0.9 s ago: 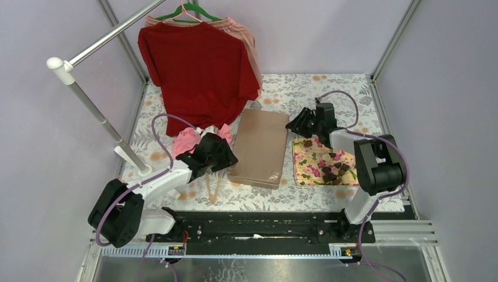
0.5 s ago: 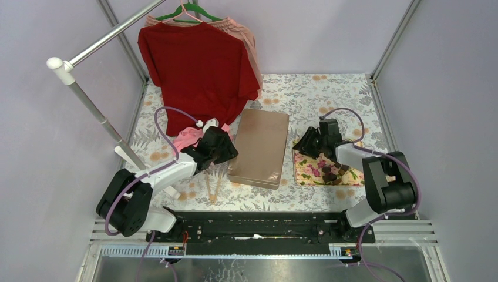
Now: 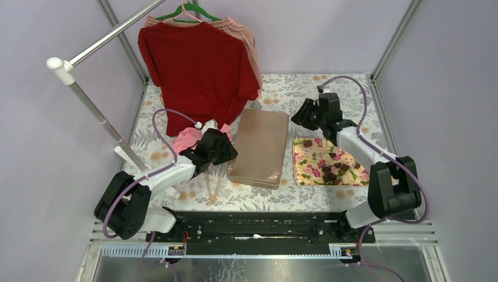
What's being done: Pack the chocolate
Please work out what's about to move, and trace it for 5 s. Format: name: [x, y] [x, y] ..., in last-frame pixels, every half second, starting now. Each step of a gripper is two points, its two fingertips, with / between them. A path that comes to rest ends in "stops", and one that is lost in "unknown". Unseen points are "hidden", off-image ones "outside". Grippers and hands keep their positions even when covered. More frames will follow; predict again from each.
robot's right gripper: [292, 119]/[298, 121] [290, 112]/[292, 112] [288, 111]/[288, 111] [287, 115]/[288, 114] [279, 132]/[280, 132] [276, 163]/[276, 163] [279, 175]/[279, 175] [280, 175]/[280, 175] [277, 176]/[277, 176] [278, 179]/[278, 179] [284, 158]/[288, 158]

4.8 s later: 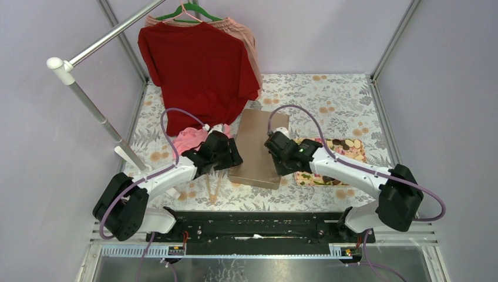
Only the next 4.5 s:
robot's left gripper: [229, 164]/[242, 161] [225, 159]/[240, 155] [225, 150]/[241, 146] [228, 142]/[243, 138] [233, 144]/[247, 140] [240, 153]/[254, 150] [226, 144]/[244, 139] [179, 134]/[200, 126] [152, 141]/[175, 132] [152, 140]/[175, 132]
robot's right gripper: [281, 170]/[282, 170] [291, 139]/[297, 140] [290, 126]/[294, 127] [286, 116]/[288, 117] [287, 116]/[288, 117] [291, 115]/[296, 118] [307, 110]/[320, 116] [328, 118]/[349, 126] [346, 129]/[370, 138] [345, 129]/[369, 138]

